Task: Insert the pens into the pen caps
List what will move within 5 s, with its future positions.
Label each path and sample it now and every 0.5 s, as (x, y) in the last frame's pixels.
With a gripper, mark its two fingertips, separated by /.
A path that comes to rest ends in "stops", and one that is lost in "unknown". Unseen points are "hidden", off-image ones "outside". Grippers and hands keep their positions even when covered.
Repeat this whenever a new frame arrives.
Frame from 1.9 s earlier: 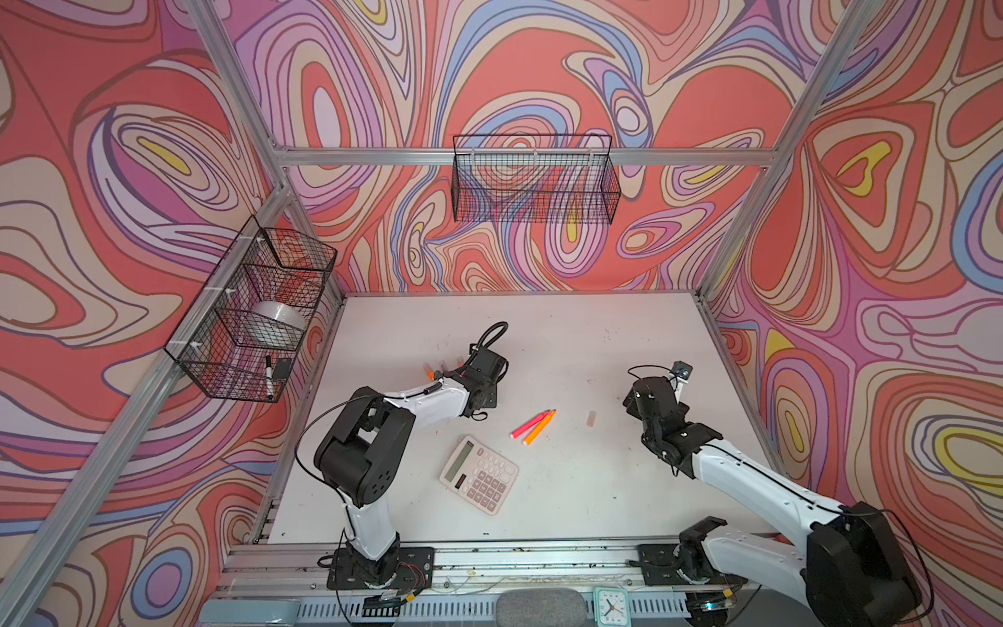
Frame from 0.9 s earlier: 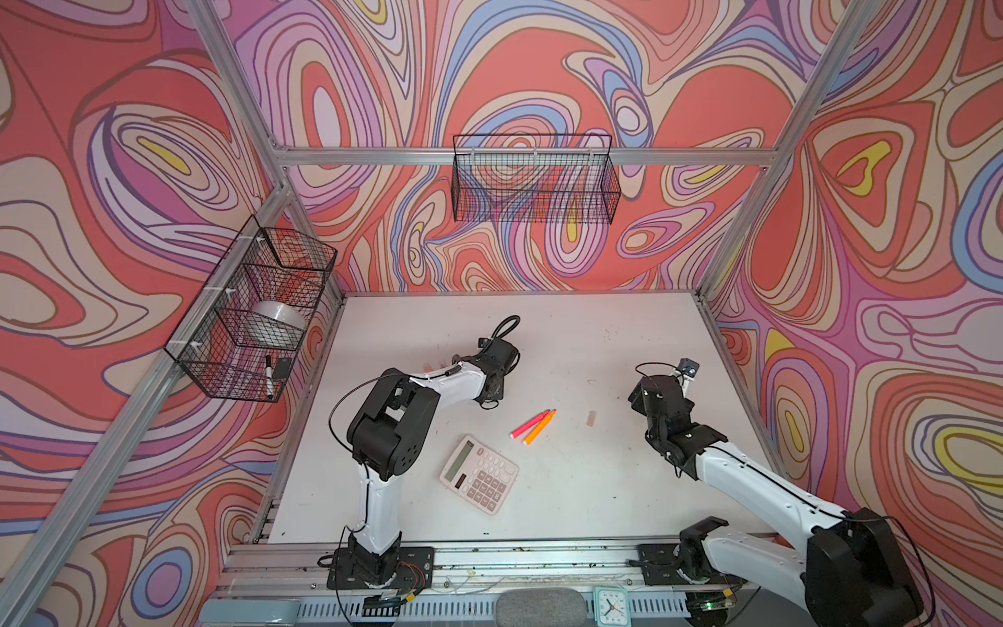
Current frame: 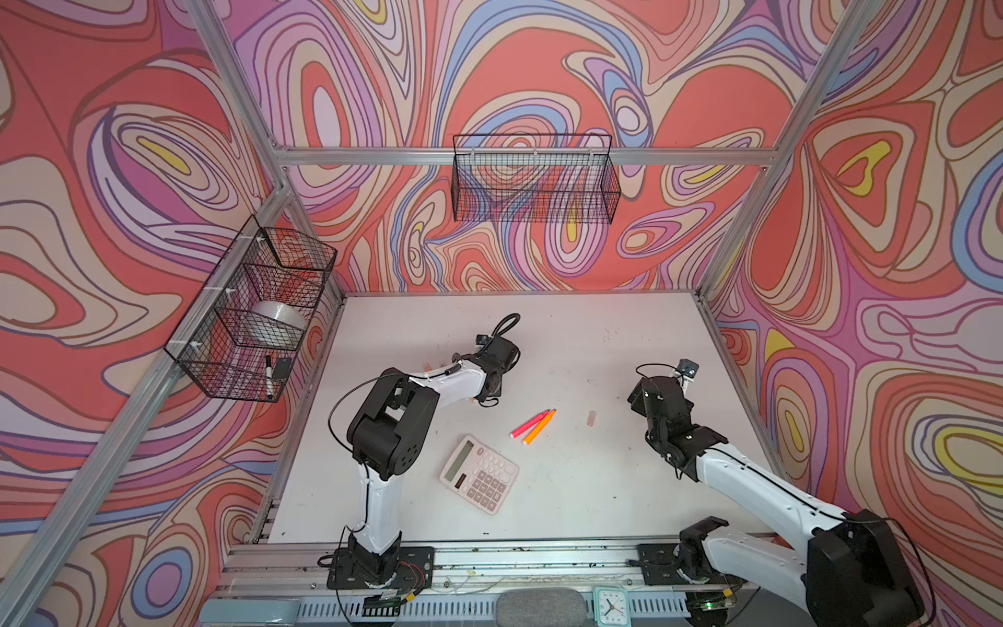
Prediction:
orange pen: (541, 426) (541, 426) (541, 426) (541, 426) hidden hidden hidden (549, 397) (552, 394) (561, 397) (562, 398)
robot's left gripper: (472, 383)/(480, 383) (494, 390)/(503, 392) (522, 428)/(530, 433) (526, 433)/(534, 437) (531, 432)/(540, 437) (533, 433)/(538, 436) (531, 435)/(535, 438) (536, 412)/(541, 414) (541, 409)/(545, 411) (555, 413)/(559, 415) (554, 416)/(558, 418)
robot's right gripper: (643, 380)/(671, 395) (642, 381)/(670, 395) (640, 381)/(668, 395) (639, 382)/(666, 396) (638, 383)/(665, 396) (638, 382)/(665, 395) (643, 384)/(670, 398) (619, 386)/(640, 398) (566, 398)/(580, 404) (557, 399)/(566, 403) (555, 396)/(557, 397)

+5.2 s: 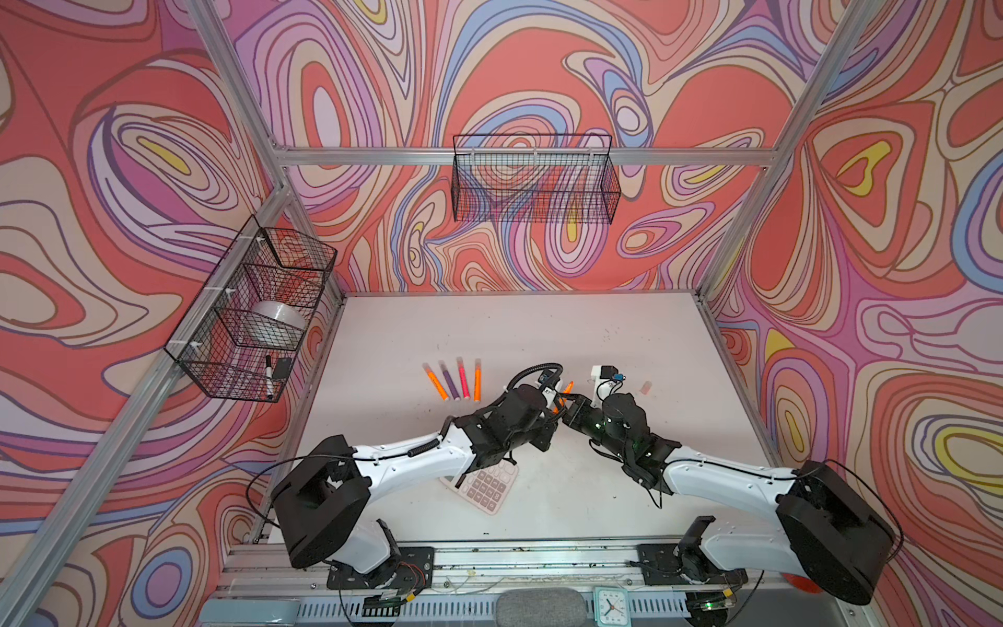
orange pen: (561, 398) (558, 398) (534, 395) (500, 393) (492, 428) (494, 426) (498, 430) (503, 434) (521, 440) (542, 444) (552, 444)
robot's left gripper: (553, 414)/(558, 417) (550, 413)/(556, 417) (536, 407)/(541, 409) (478, 416)/(483, 418) (491, 438)/(495, 441) (487, 440)/(491, 443) (486, 440)/(491, 443) (495, 445)/(499, 449) (517, 457)/(520, 461) (539, 459)/(542, 462) (549, 457)/(552, 460)
robot's right gripper: (553, 395)/(556, 396) (547, 395)/(550, 396) (548, 396)/(560, 402) (586, 392)/(601, 398) (585, 406)/(597, 409) (588, 412)/(597, 415) (591, 414)/(595, 415) (599, 408)/(603, 409) (597, 400)/(599, 402) (593, 399)/(595, 400) (572, 405)/(574, 406)

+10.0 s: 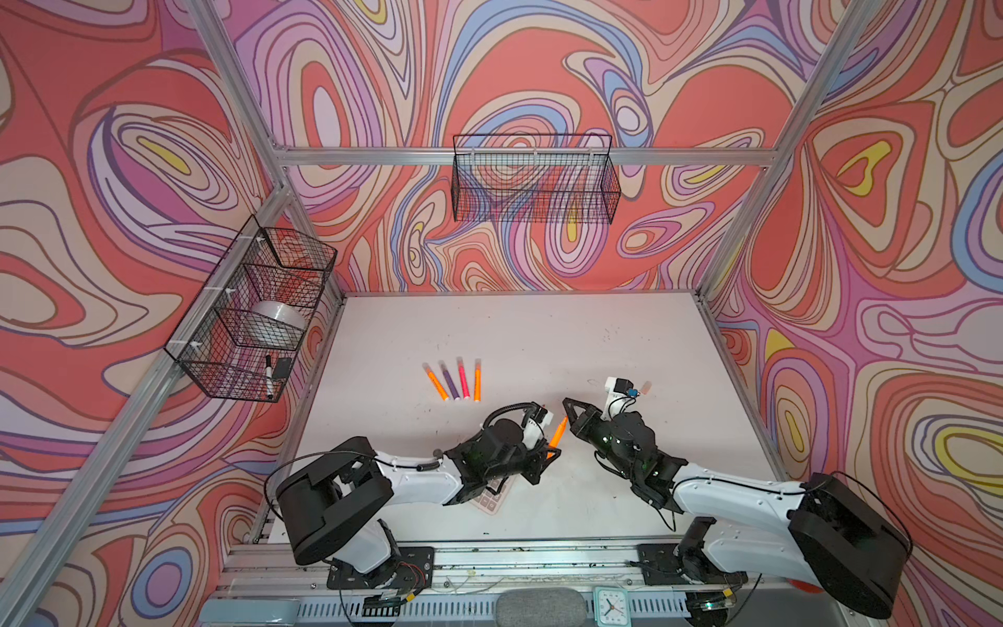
orange pen: (558, 434) (555, 437) (553, 438) (553, 437) (551, 437) (548, 434) (546, 428) (543, 422) (544, 417) (544, 417) (548, 427)
robot's left gripper: (555, 450)/(559, 453) (556, 450)/(559, 453) (551, 454)/(555, 457) (550, 452)/(554, 455) (549, 451)/(553, 453) (549, 449)/(552, 452) (551, 440)/(554, 442) (548, 432)/(551, 434) (545, 432)/(549, 436) (543, 429)/(546, 433) (548, 438)/(551, 442)
robot's right gripper: (565, 400)/(567, 401) (566, 399)/(568, 400) (568, 399)/(570, 400) (561, 401)/(563, 402) (562, 402)/(564, 403) (559, 405)/(561, 406) (558, 400)/(560, 401) (555, 393)/(557, 393) (555, 404)/(565, 403) (555, 405)/(567, 403) (554, 382)/(566, 382)

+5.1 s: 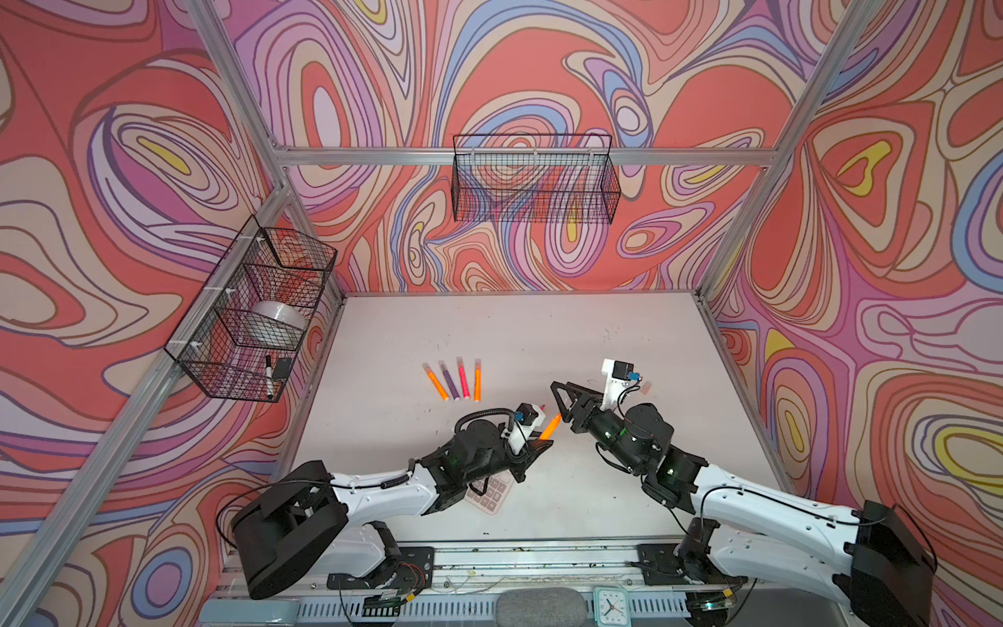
orange pen: (549, 429) (548, 430) (546, 430) (541, 425) (537, 421) (531, 416) (528, 417) (524, 416) (519, 393) hidden hidden
translucent pinkish pen cap: (561, 414) hidden hidden hidden hidden hidden hidden hidden (526, 376) hidden hidden
robot's left gripper: (548, 438)/(551, 442) (547, 441)/(551, 445) (546, 439)/(549, 443) (546, 438)/(549, 442) (541, 426)/(545, 430) (532, 418)/(536, 421) (530, 421)/(534, 425) (523, 419)/(527, 422) (517, 405)/(521, 407) (500, 395)/(504, 396) (490, 388)/(494, 389)
robot's right gripper: (553, 383)/(565, 384) (550, 388)/(560, 389) (547, 389)/(549, 389) (547, 390)/(549, 390) (545, 383)/(547, 384) (536, 377)/(538, 378) (535, 383)/(537, 383) (527, 405)/(539, 406) (568, 409)/(591, 414) (601, 410)/(628, 419) (599, 413)/(628, 421)

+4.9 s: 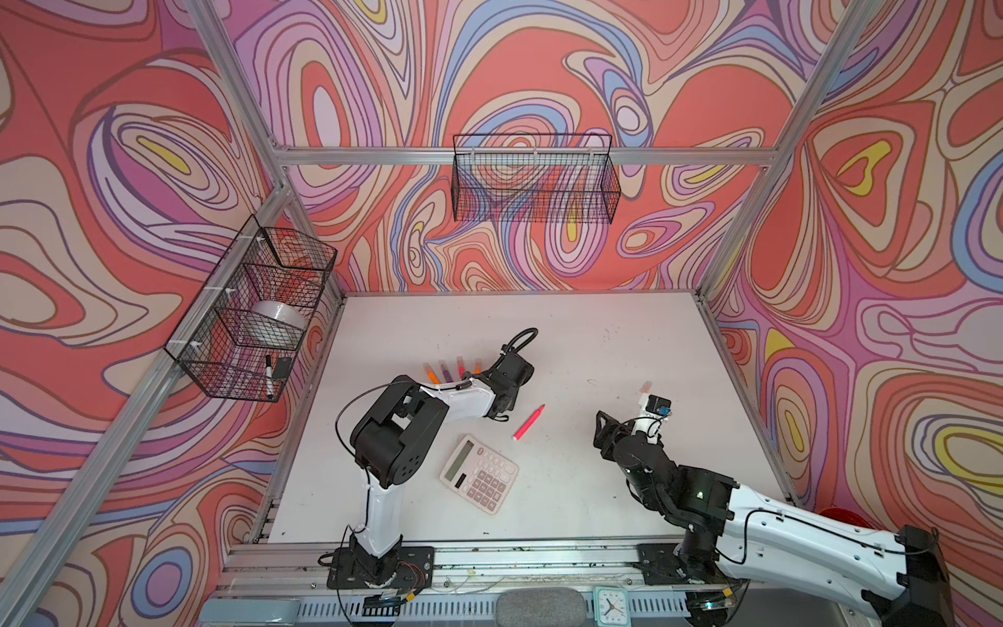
pink pen: (530, 422) (530, 422) (530, 422) (530, 422) (530, 422) (530, 422) hidden (534, 417) (547, 409) stops
robot's left gripper: (492, 388)/(497, 389) (485, 387)/(497, 390) (490, 395)/(505, 399) (516, 426)/(530, 434) (522, 425)/(532, 431) (521, 428)/(530, 433) (522, 429)/(526, 432) (523, 432)/(526, 434) (535, 425)/(538, 427) stops
robot's right gripper: (599, 413)/(628, 422) (601, 411)/(630, 420) (610, 406)/(641, 417) (610, 403)/(641, 414) (606, 405)/(636, 416) (608, 408)/(637, 419) (606, 412)/(632, 424) (583, 418)/(603, 427) (540, 407)/(556, 414) (538, 400)/(544, 403) (537, 400)/(540, 401)

